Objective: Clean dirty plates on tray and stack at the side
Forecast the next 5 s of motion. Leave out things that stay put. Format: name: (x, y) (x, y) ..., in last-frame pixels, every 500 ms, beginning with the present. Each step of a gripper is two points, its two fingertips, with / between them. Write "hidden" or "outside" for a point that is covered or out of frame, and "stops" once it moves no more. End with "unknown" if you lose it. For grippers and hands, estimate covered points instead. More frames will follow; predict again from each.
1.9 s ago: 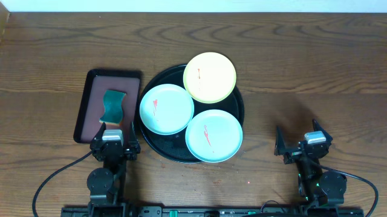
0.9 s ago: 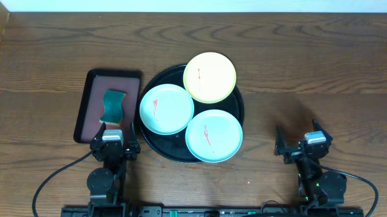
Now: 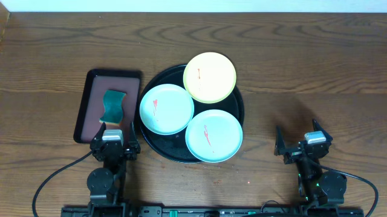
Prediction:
robot's left gripper: (106, 124)/(131, 123) (106, 124)/(131, 123) (106, 124)/(131, 123) (104, 121)/(129, 120) (100, 101)/(126, 100) (115, 91)/(139, 90) (131, 89)/(152, 87) (95, 97)/(117, 87) (83, 102)/(105, 90) (84, 106)/(105, 95) (80, 103)/(102, 92)
robot's right gripper: (277, 126)/(311, 120) (277, 126)/(311, 120) (278, 126)/(312, 120) (284, 119)/(321, 113) (291, 95)/(330, 89) (276, 76)/(308, 69) (260, 69)/(287, 66) (211, 75)/(236, 74) (195, 96)/(207, 96) (187, 106)/(198, 105) (190, 106)/(194, 105)

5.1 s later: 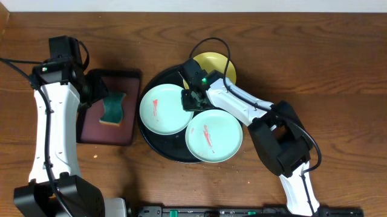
green sponge: (112, 108) (112, 108) (112, 109) (109, 107) (105, 105) (111, 104) (123, 103) (135, 103) (148, 106) (159, 109) (159, 113)
robot's left gripper: (80, 103)/(101, 92) (90, 107)/(104, 102) (105, 105)/(117, 103) (114, 107)/(115, 107) (108, 103)/(110, 102) (101, 92)/(102, 92) (102, 92)/(103, 92) (138, 97)/(140, 97) (160, 104)/(161, 104) (154, 104)/(155, 104) (161, 106)/(163, 106)

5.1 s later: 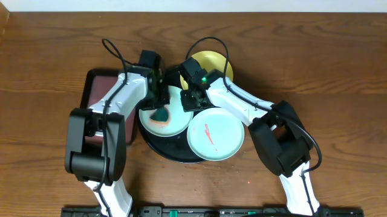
green sponge: (160, 113) (157, 119) (154, 111) (126, 96) (111, 99) stops
light blue plate: (166, 111) (166, 112) (166, 111) (165, 112) (164, 113) (174, 95) (175, 91) (174, 84) (196, 71) (233, 81) (272, 97)
robot's left gripper: (158, 105)/(160, 105) (156, 114)/(157, 113) (152, 97)/(153, 97) (115, 87)/(117, 86) (104, 90)/(106, 89) stops
robot's right gripper: (192, 106)/(192, 106) (192, 106)/(192, 106) (192, 106)/(192, 106) (191, 107)/(191, 107) (187, 108)/(187, 108) (202, 82)/(202, 82) (196, 81)/(196, 81) (197, 75)/(197, 75) (216, 66)/(216, 66) (302, 66)/(302, 66) (309, 101)/(309, 101)

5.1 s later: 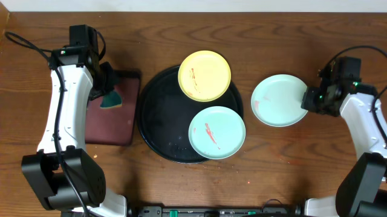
green sponge: (111, 98) (111, 98) (111, 98) (111, 98) (111, 98) (111, 98) (111, 99) (124, 101) (139, 107) (150, 116) (161, 120)
light blue plate: (280, 100) (277, 104) (275, 108) stops
light blue plate: (216, 133) (216, 133) (216, 133) (216, 133) (216, 133) (207, 135) (189, 133) (183, 131) (182, 130) stops
robot's left gripper: (104, 89)/(106, 88) (104, 89)/(106, 88) (104, 88)/(106, 88) (104, 88)/(106, 87) (104, 88)/(106, 87) (104, 88)/(106, 87) (104, 88)/(106, 87) (115, 92)/(117, 91) (134, 91)/(136, 91) (147, 107)/(149, 106) (170, 124)/(171, 123)
robot's right gripper: (308, 102)/(308, 102) (300, 109)/(307, 111) (281, 90)/(295, 92) (240, 114)/(250, 113) (238, 125)/(243, 123) (238, 125)/(238, 125) (208, 122)/(208, 122) (203, 120)/(210, 120) (207, 123)/(207, 123) stops

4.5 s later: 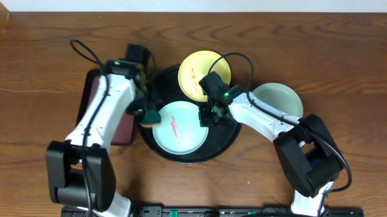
green sponge: (150, 116) (161, 120) (172, 124) (175, 131) (175, 137) (174, 132) (178, 132) (177, 131) (179, 132) (170, 128) (145, 118)
robot's left gripper: (147, 107)/(149, 106) (170, 124)/(171, 123) (180, 126)/(181, 126) (167, 124)/(169, 124) (181, 130)/(182, 130) (163, 121)/(165, 120) (177, 128)/(178, 128) (171, 120)/(173, 120) (183, 131)/(185, 131) (165, 116)/(167, 116) (140, 104)/(142, 104)

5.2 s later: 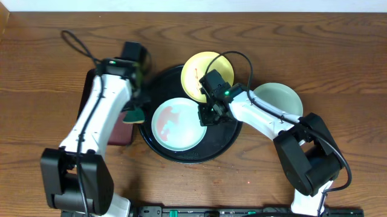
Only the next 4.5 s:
green sponge: (134, 114) (115, 112) (107, 112) stops
light blue plate: (179, 124) (191, 111) (197, 104) (198, 92) (199, 83) (194, 101) (211, 97) (281, 96) (277, 103) (275, 106)
robot's left gripper: (127, 104)/(128, 103) (99, 105)/(100, 104) (98, 103)/(100, 102) stops
robot's right gripper: (205, 120)/(205, 120) (215, 105)/(215, 105) (219, 95)/(219, 95) (217, 84)/(217, 84) (219, 84)/(219, 84) (214, 97)/(214, 97) (241, 89)/(241, 89) (311, 99)/(311, 99) (305, 108)/(308, 109) (273, 82)/(287, 84)

